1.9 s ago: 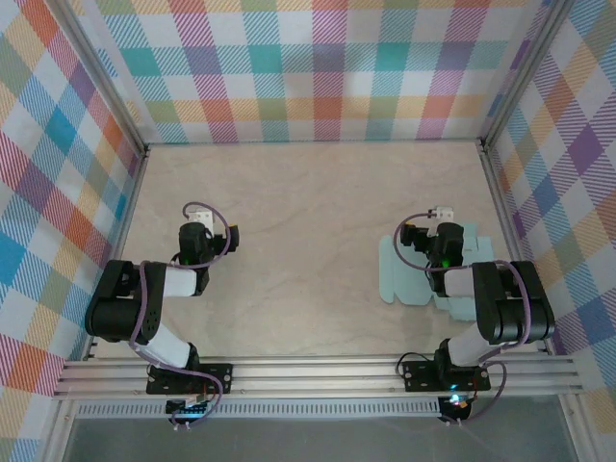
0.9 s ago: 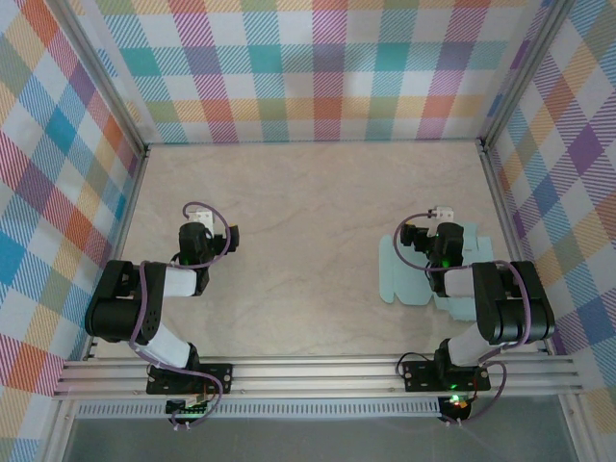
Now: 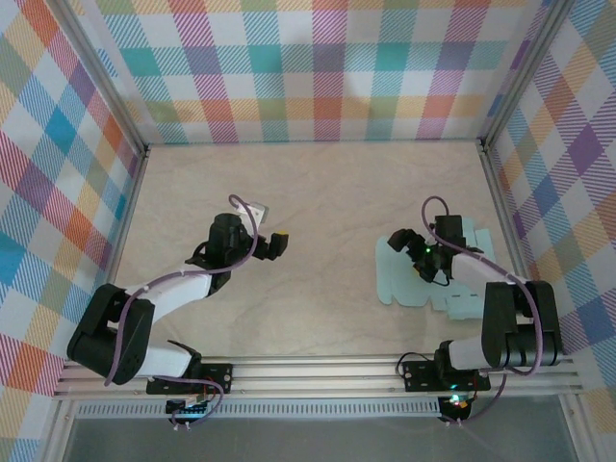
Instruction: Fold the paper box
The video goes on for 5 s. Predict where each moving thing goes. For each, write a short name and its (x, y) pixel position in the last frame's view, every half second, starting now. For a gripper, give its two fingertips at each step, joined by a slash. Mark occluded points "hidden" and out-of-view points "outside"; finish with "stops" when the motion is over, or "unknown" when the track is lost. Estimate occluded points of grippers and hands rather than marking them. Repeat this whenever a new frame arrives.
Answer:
light blue paper box: (435, 268) (390, 250) (337, 238) (330, 237) (330, 237) (330, 237) (330, 237) (329, 236) (329, 231) (321, 228) (314, 225)
robot's left gripper: (255, 221)/(284, 233) (256, 221)/(285, 232) (237, 231)/(268, 239) (235, 240)/(265, 242) (277, 233)/(294, 229) (292, 240)/(302, 237) (286, 250)/(297, 246) (286, 250)/(298, 246) (276, 234)/(296, 229) (282, 216)/(310, 212) (277, 203)/(303, 198)
robot's right gripper: (391, 244)/(412, 265) (358, 236)/(379, 254) (284, 227)/(307, 238) (341, 190)/(365, 197) (366, 214)/(387, 223) (367, 219)/(383, 226) (366, 222)/(379, 227) (370, 224)/(373, 225) (375, 223)/(375, 223) (363, 217)/(363, 217) (357, 212)/(357, 212)

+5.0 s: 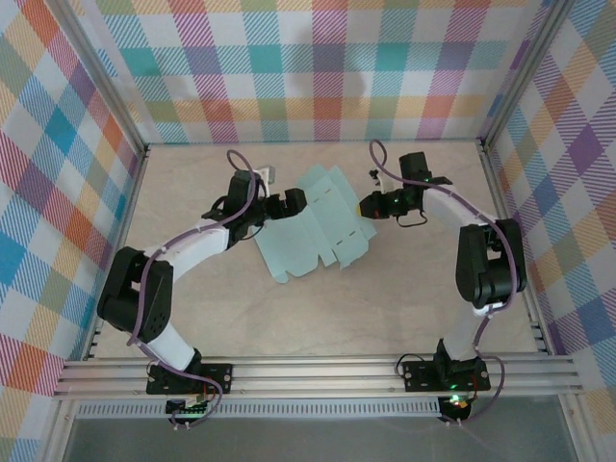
light blue paper box: (314, 225) (319, 234) (320, 232) (315, 238) (310, 246) (307, 252) (309, 249) (310, 248) (310, 248) stops
robot's left gripper: (277, 203)/(303, 198) (263, 217)/(290, 210) (255, 221)/(282, 211) (266, 217)/(291, 210) (299, 180)/(316, 182) (310, 180)/(323, 182) (315, 184)/(320, 185) (321, 196)/(321, 196) (326, 195)/(326, 195) (334, 200)/(334, 200) (332, 196)/(332, 196)
robot's right gripper: (357, 212)/(357, 212) (363, 222)/(363, 222) (365, 217)/(365, 217) (357, 215)/(357, 215) (346, 220)/(346, 220) (347, 224)/(347, 224) (351, 223)/(351, 223) (351, 223)/(351, 223) (351, 218)/(351, 218) stops

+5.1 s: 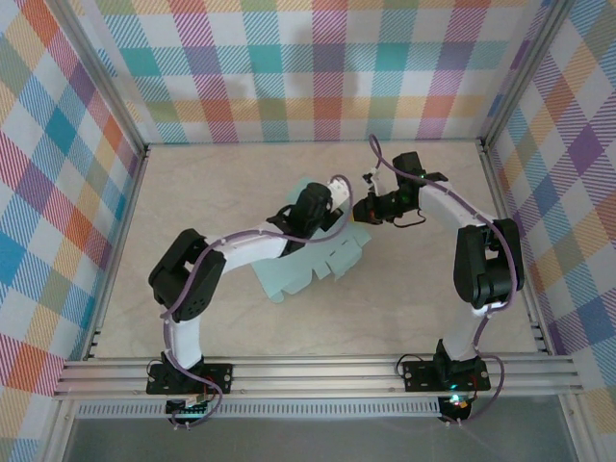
light blue paper box: (307, 243) (311, 238) (309, 230) (312, 228) (312, 230) (318, 241) (326, 246) (329, 246) (328, 246) (324, 246) (329, 251)
robot's left gripper: (333, 198)/(333, 198) (333, 197)/(343, 208) (271, 184)/(297, 196) (271, 206)/(286, 211) (284, 207)/(287, 209) (293, 218)/(293, 218) (316, 235)/(316, 235) (305, 223)/(305, 223) (315, 234)/(315, 234) (292, 209)/(315, 223) (250, 209)/(278, 210)

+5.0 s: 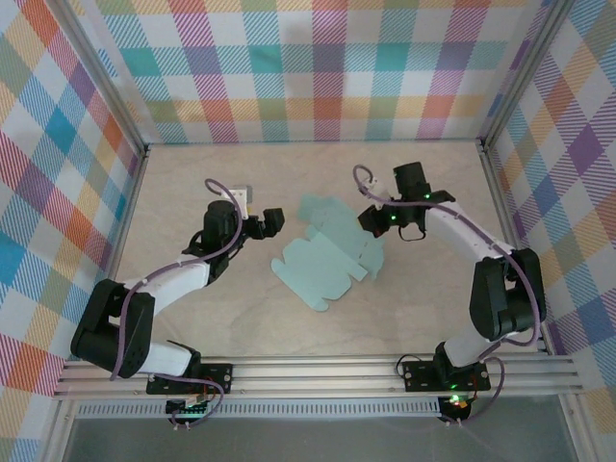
light blue paper box: (329, 251) (327, 261) (324, 261) (320, 261) (316, 260) (312, 257) (311, 256) (311, 260) (308, 267) (306, 272) (305, 274)
robot's left gripper: (250, 209)/(279, 210) (235, 208)/(261, 201) (240, 207)/(265, 198) (234, 206)/(259, 198) (225, 208)/(249, 198) (230, 208)/(253, 198) (255, 197)/(268, 192) (275, 207)/(284, 205) (277, 223)/(286, 223) (267, 223)/(278, 222) (275, 220)/(283, 221)
robot's right gripper: (359, 221)/(359, 221) (356, 229)/(356, 229) (362, 219)/(362, 219) (348, 221)/(348, 221) (334, 235)/(334, 235) (328, 232)/(328, 232) (326, 233)/(326, 232) (326, 236)/(326, 236) (326, 240)/(326, 240) stops

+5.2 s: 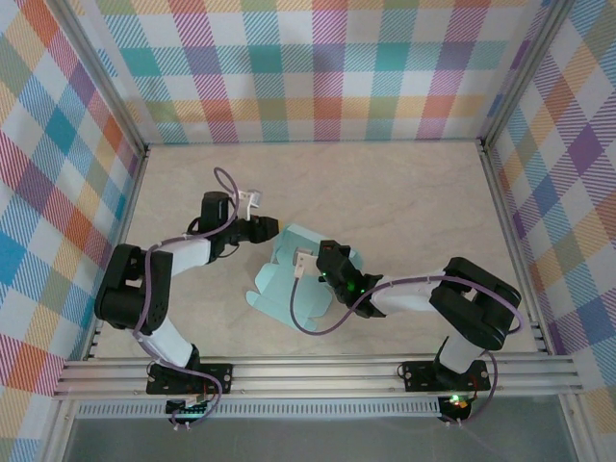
robot's left gripper: (276, 225)/(282, 225) (278, 233)/(287, 236) (280, 237)/(288, 241) (280, 233)/(289, 237) (275, 229)/(286, 234) (288, 237)/(294, 241) (285, 245)/(291, 249) stops

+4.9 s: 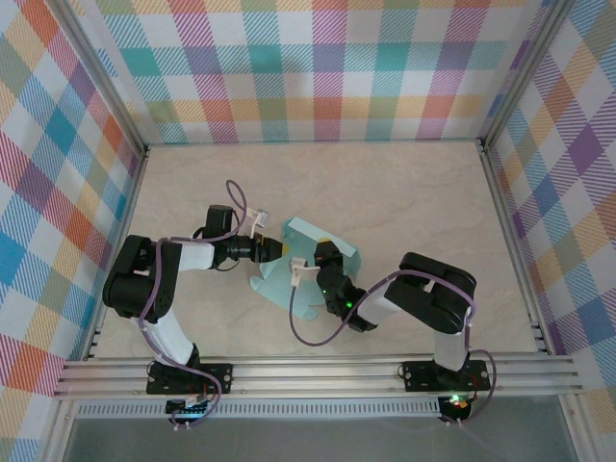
light blue paper box: (306, 266) (306, 266) (306, 266) (309, 268) (314, 274) (308, 282) stops
robot's left gripper: (281, 246)/(288, 249) (282, 244)/(288, 247) (275, 240)/(284, 245) (246, 217)/(263, 219) (251, 228)/(263, 226) (251, 235)/(265, 233) (264, 237)/(274, 237) (269, 255)/(276, 255) (271, 260)/(280, 262) (278, 263)/(286, 268) (283, 269)/(290, 273)
robot's right gripper: (324, 240)/(324, 240) (325, 240)/(325, 240) (326, 241)/(326, 240) (326, 241)/(326, 241) (330, 246)/(330, 246) (318, 256)/(318, 256) stops

